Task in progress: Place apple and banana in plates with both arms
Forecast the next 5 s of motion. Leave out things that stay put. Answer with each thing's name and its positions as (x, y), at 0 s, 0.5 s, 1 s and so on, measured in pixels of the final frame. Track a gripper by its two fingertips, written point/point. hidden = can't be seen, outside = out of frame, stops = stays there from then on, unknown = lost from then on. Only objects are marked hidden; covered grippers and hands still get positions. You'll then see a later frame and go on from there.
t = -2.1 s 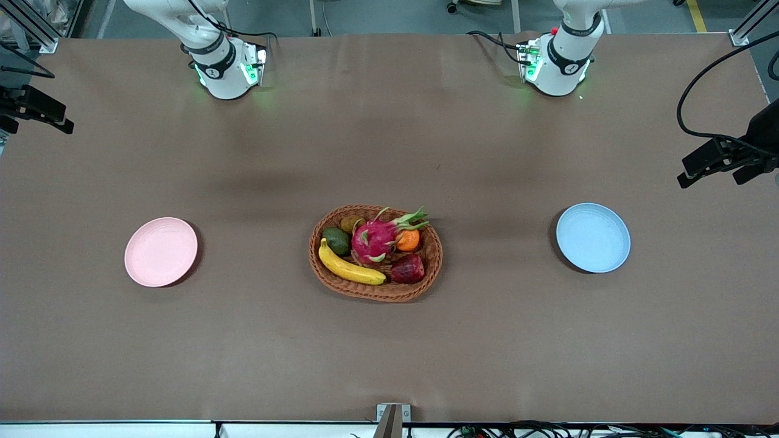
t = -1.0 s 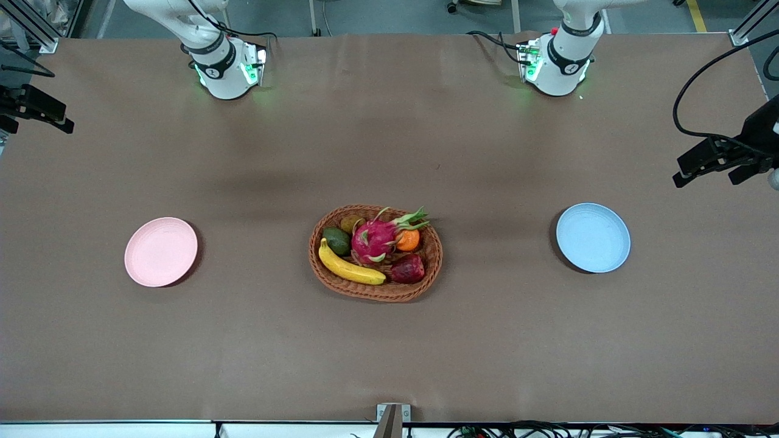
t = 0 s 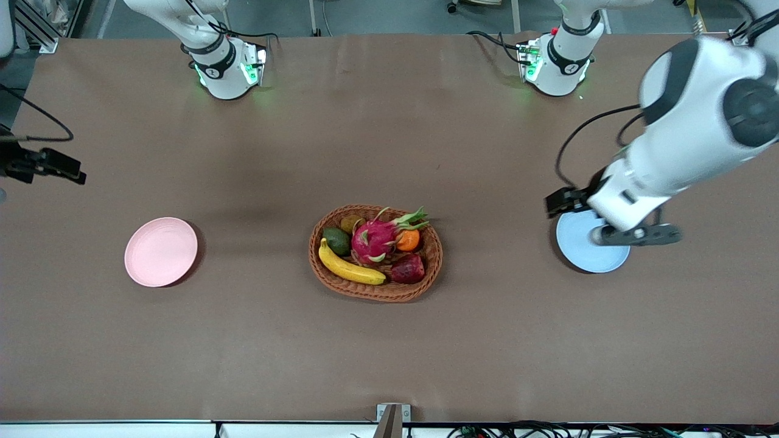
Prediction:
yellow banana: (349, 268) (349, 268) (349, 268) (349, 268) (349, 268) (349, 268) (349, 268) (349, 268) (341, 268) (292, 262) (208, 254)
dark red apple: (408, 269) (408, 269) (408, 269) (408, 269) (408, 269) (408, 269) (408, 269) (417, 274) (504, 269) (595, 247) (609, 245)
robot's left gripper: (550, 215)/(594, 214) (455, 253)/(492, 246) (408, 275)/(439, 262) (400, 275)/(428, 261) (399, 276)/(426, 261) (393, 273)/(419, 259) (393, 274)/(416, 261) (404, 277)/(429, 263) (492, 271)/(520, 256) (584, 245)/(613, 234) (591, 245)/(617, 237)
robot's right gripper: (34, 179)/(82, 180) (103, 208)/(144, 216) (223, 218)/(257, 235) (291, 221)/(321, 239) (302, 232)/(330, 250) (314, 237)/(334, 248) (319, 238)/(332, 246) (320, 240)/(329, 246) (319, 242)/(324, 245) (264, 233)/(269, 236) (154, 235)/(159, 236)

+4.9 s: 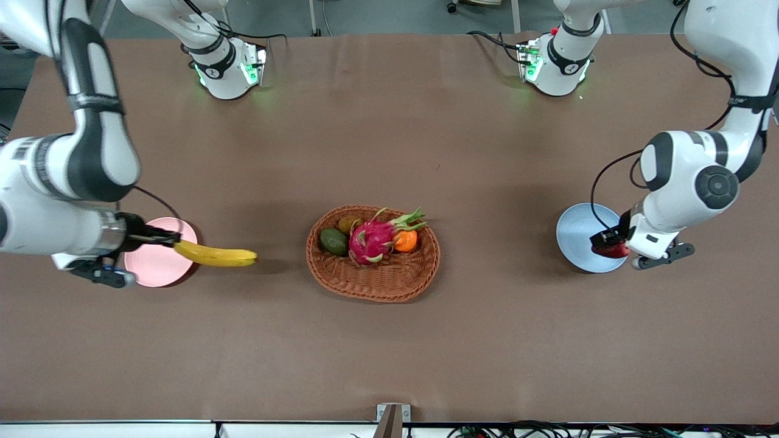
yellow banana: (214, 254) (187, 253) (159, 252) (156, 249) (159, 244) stops
dark red apple: (611, 245) (603, 245) (594, 245) (592, 248) (591, 253) stops
robot's left gripper: (597, 245)/(624, 236) (582, 245)/(608, 237) (581, 244)/(607, 236) (585, 245)/(616, 236) (618, 234)/(655, 225) (647, 215)/(692, 206) (675, 197)/(725, 194) (683, 191)/(735, 189) (685, 182)/(738, 180) (679, 182)/(732, 180) (678, 182)/(731, 180)
robot's right gripper: (175, 235)/(180, 236) (127, 236)/(131, 237) (115, 234)/(119, 235) (113, 235)/(125, 238) (93, 236)/(121, 238) (61, 226)/(98, 227) (67, 217)/(108, 221) (58, 219)/(99, 224) (58, 209)/(105, 212) (35, 181)/(83, 185) (29, 153)/(79, 157)

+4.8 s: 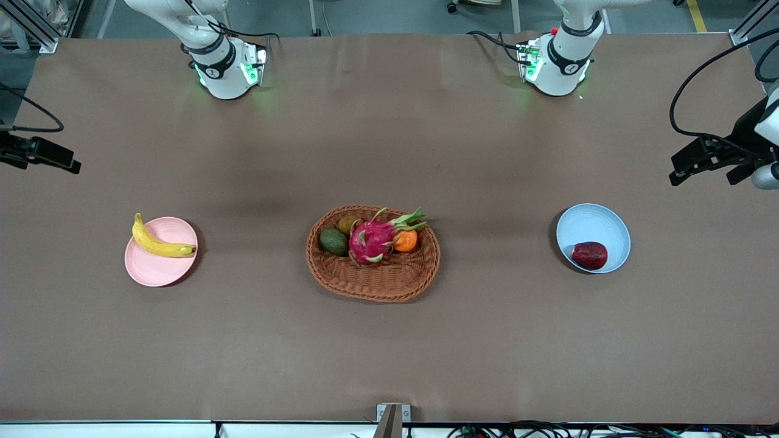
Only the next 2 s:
robot's right gripper: (29, 163)/(77, 168) (33, 141)/(82, 144) (30, 127)/(80, 129) (26, 126)/(77, 128) (17, 124)/(70, 127)

